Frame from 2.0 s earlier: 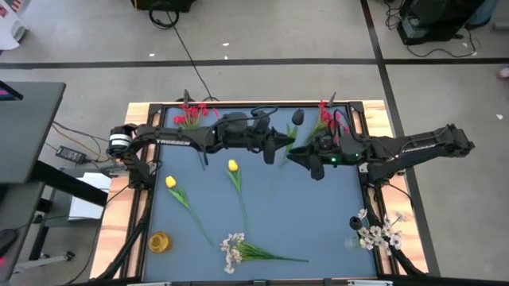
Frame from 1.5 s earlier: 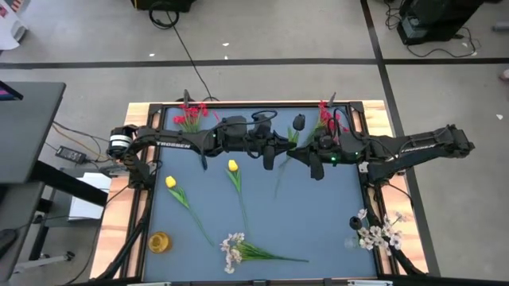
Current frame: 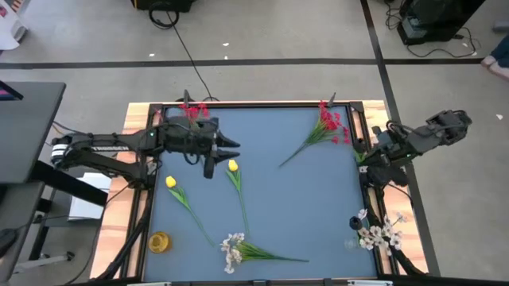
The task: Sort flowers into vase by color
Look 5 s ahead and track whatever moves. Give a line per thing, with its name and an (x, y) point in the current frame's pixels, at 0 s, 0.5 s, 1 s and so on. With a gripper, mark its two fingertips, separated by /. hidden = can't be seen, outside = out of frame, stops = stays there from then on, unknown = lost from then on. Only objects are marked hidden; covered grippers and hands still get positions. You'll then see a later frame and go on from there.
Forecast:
black tulip: (360, 155) (382, 160) (391, 179) (394, 193) (390, 203) (383, 213) (377, 217) stops
robot's left gripper: (239, 146)/(239, 154) (242, 140)/(242, 152) stops
robot's right gripper: (358, 167)/(357, 166) (380, 172)/(379, 172) (392, 195)/(391, 195) (393, 208)/(392, 208) (388, 218)/(387, 217) (389, 221)/(381, 218) (406, 220)/(384, 214) (370, 183)/(355, 169) (329, 179)/(319, 165) (299, 158)/(293, 147) (272, 144)/(272, 137)

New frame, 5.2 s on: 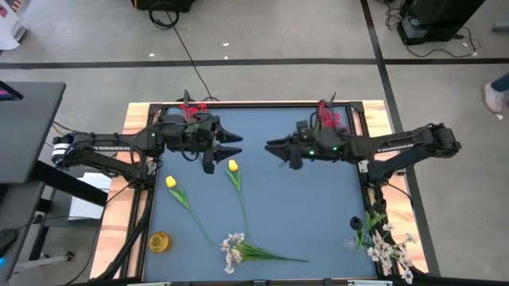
white flower bunch: (250, 253) (250, 253) (250, 253) (250, 253) (250, 252) (246, 247) (238, 239) (236, 184) (236, 137) (239, 120) (238, 111)
robot's left gripper: (242, 141)/(242, 152) (237, 158)/(238, 166) (223, 177)/(224, 187) (220, 181)/(221, 192) (218, 185)/(219, 195) (218, 185)/(218, 196) (220, 182)/(221, 192) (213, 156)/(214, 167) (235, 142)/(234, 154) (255, 136)/(255, 146) (255, 140)/(255, 140)
robot's right gripper: (265, 148)/(267, 144) (259, 196)/(262, 192) (257, 229)/(259, 220) (257, 254)/(257, 243) (256, 258)/(254, 247) (259, 254)/(258, 249) (252, 244)/(252, 243) (247, 193)/(247, 193) (246, 139)/(246, 138) (245, 124)/(246, 123) (244, 126)/(245, 121)

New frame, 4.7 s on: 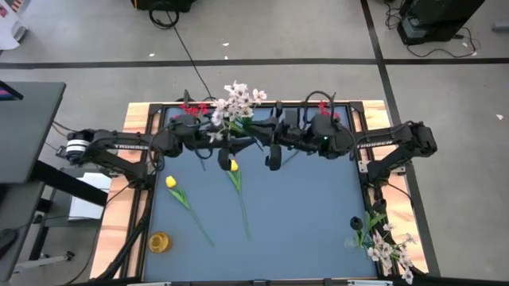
black tulip: (374, 219) (374, 219) (374, 219) (374, 219) (374, 219) (374, 219) (374, 219) (374, 219) (380, 223) (387, 229) (391, 231)
white flower bunch: (239, 114) (243, 115) (255, 124) (281, 131) (331, 142) (362, 165) (372, 184) (372, 197) (373, 212) (373, 216) (373, 217)
robot's left gripper: (257, 133)/(257, 140) (255, 146)/(255, 146) (251, 158)/(251, 158) (239, 150)/(237, 160) (227, 147)/(224, 159) stops
robot's right gripper: (245, 125)/(245, 124) (251, 136)/(252, 127) (249, 139)/(248, 133) (270, 139)/(270, 138) (324, 151)/(324, 150) (361, 178)/(361, 178) (375, 201)/(374, 200) (371, 212)/(370, 211) (376, 224)/(368, 221) (395, 221)/(377, 216) (392, 226)/(373, 219)

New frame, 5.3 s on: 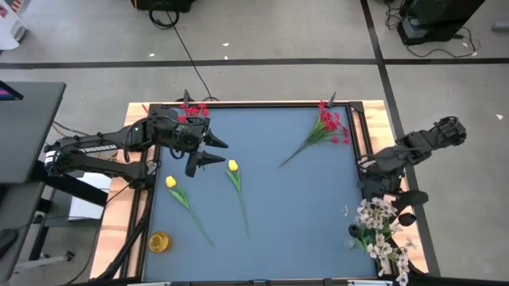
robot's left gripper: (228, 147)/(225, 160) (228, 147)/(225, 160) (228, 147)/(225, 160) (228, 147)/(225, 160) (228, 147)/(225, 159) (229, 143)/(226, 154) (216, 140)/(221, 149) (191, 132)/(199, 132) (189, 138)/(198, 138) (191, 140)/(199, 140) (196, 139)/(196, 139)
robot's right gripper: (393, 225)/(376, 219) (401, 225)/(387, 221) (381, 205)/(369, 196) (366, 180)/(353, 168) (300, 156)/(299, 144) (262, 145)/(266, 140) (254, 140)/(258, 136) (254, 142)/(259, 139) (254, 146)/(259, 143) (254, 147)/(258, 144) (254, 150)/(258, 147)

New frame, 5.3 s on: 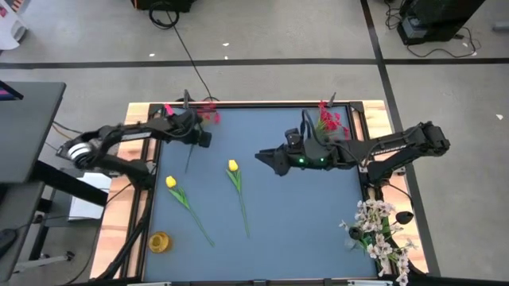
red flower bunch: (200, 126) (203, 137) (203, 159) (201, 182) (197, 186) (191, 185) (194, 187) (192, 188) (190, 188) (170, 211) (153, 229)
robot's left gripper: (196, 139)/(197, 139) (198, 152)/(198, 153) (187, 201)/(187, 201) (196, 204)/(195, 204) (195, 199)/(195, 200) (189, 198)/(189, 200) (187, 198)/(186, 200) (188, 195)/(184, 206) (191, 196)/(189, 202) (173, 216)/(173, 216) (145, 240)/(144, 240)
robot's right gripper: (255, 156)/(259, 153) (256, 161)/(261, 157) (257, 173)/(259, 169) (250, 197)/(249, 186) (203, 198)/(204, 184) (185, 190)/(185, 189) (188, 191)/(188, 191) (188, 193)/(188, 193) (189, 195)/(189, 194) (188, 193)/(190, 184) (191, 184)/(195, 175)

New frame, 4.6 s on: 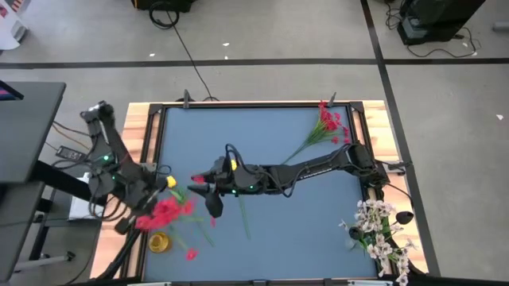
red flower bunch: (165, 217) (150, 232) (145, 242) (155, 243) (158, 242) (153, 235) (147, 225) (146, 218) (147, 212) (144, 213) (136, 215)
robot's left gripper: (166, 224)/(166, 224) (145, 240)/(145, 241) (147, 241)/(147, 242) (158, 242)/(158, 243) (160, 240)/(156, 245) (153, 241)/(145, 249) (150, 234)/(143, 242) (142, 232)/(136, 239) (136, 219)/(133, 226) (117, 226)/(115, 232) (113, 231)/(112, 237)
robot's right gripper: (188, 188)/(191, 179) (191, 183)/(196, 175) (192, 182)/(197, 174) (192, 181)/(197, 174) (191, 186)/(196, 178) (189, 193)/(194, 184) (189, 194)/(193, 186) (195, 192)/(201, 185) (216, 190)/(225, 188) (228, 199)/(238, 196) (229, 201)/(239, 197)

